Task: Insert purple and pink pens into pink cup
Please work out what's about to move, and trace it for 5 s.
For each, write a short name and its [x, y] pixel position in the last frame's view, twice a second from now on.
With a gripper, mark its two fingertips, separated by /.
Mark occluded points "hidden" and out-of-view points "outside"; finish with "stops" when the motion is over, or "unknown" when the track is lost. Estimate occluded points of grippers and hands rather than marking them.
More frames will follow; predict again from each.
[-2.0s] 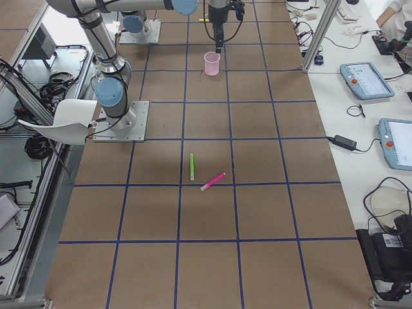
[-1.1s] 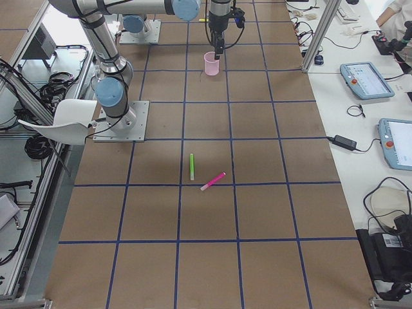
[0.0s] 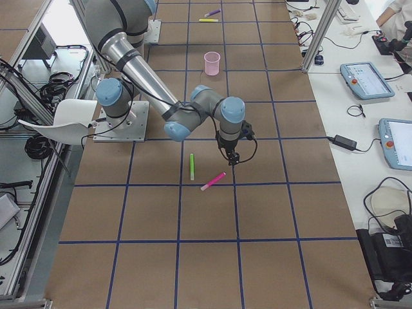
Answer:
pink pen: [213, 181] [213, 181] [213, 181] [213, 181] [214, 183] [219, 145] [224, 105] [228, 73] [225, 62] [221, 51] [217, 54]
robot's left gripper: outside outside outside outside outside outside outside [217, 5]/[223, 10] [217, 11]/[220, 13] [220, 10]/[221, 11] outside
robot's right gripper: [221, 148]/[230, 163] [218, 166]/[230, 180] [218, 169]/[229, 181] [219, 173]/[226, 179] [221, 175]/[224, 178] [231, 152]/[234, 155] [243, 102]/[245, 104] [236, 61]/[238, 63] [229, 41]/[230, 43] [231, 42]/[231, 44] [228, 46]/[228, 48]

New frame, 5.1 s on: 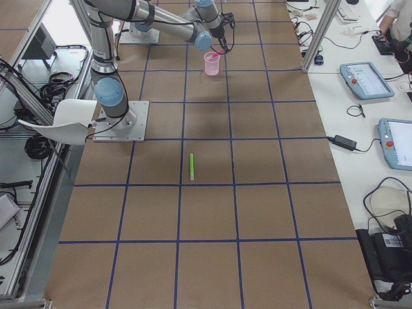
pink pen: [216, 55] [213, 62] stops
purple pen: hidden [241, 4] hidden hidden hidden [218, 50] [216, 51] [214, 55] [213, 61] [212, 64] [212, 64]
robot's left gripper: outside outside [250, 4]/[252, 5] [244, 19]/[246, 20] [233, 33]/[235, 34] [226, 38]/[228, 39] [222, 41]/[224, 42] [220, 42]/[223, 44] [215, 39]/[225, 46] [215, 40]/[225, 47] [225, 25]/[231, 34]
robot's right gripper: [226, 48]/[227, 50] [225, 49]/[226, 53] [230, 43]/[233, 54] [239, 53]/[241, 64] [235, 52]/[239, 64] [227, 45]/[231, 57] stops

